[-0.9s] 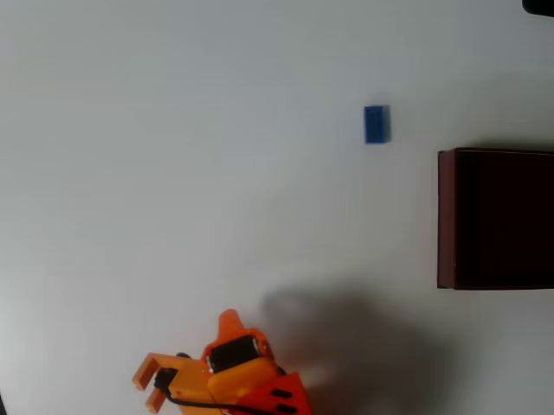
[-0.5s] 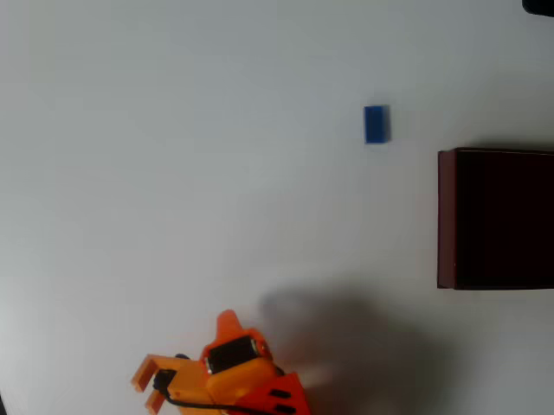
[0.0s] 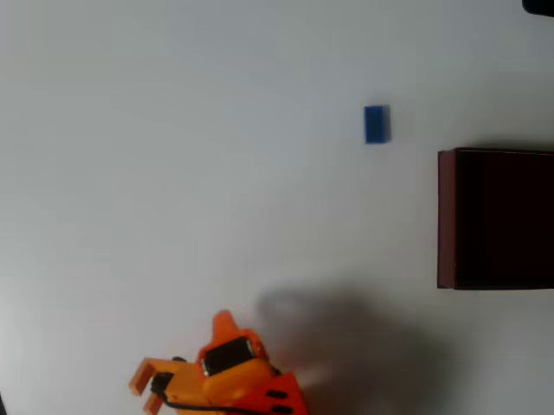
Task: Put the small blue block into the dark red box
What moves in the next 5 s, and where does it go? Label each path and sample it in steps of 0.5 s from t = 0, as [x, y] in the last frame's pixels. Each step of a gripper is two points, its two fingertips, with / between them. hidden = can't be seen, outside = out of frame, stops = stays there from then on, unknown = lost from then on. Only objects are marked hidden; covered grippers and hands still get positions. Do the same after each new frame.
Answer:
orange robot gripper: [223, 311]/[226, 317] [239, 273]/[241, 280] [311, 223]/[299, 225] [371, 177]/[345, 176] [383, 148]/[347, 147] [393, 131]/[355, 129] [393, 127]/[361, 126] [385, 124]/[365, 123] [453, 133]/[432, 134] [485, 160]/[462, 164] [509, 191]/[483, 199]

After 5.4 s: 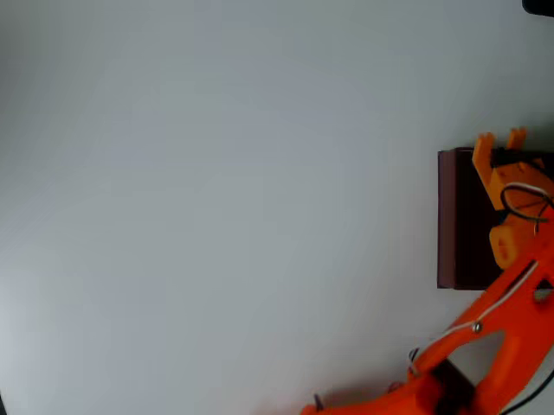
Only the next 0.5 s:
orange robot gripper: [527, 216]/[500, 227] [377, 270]/[370, 280]

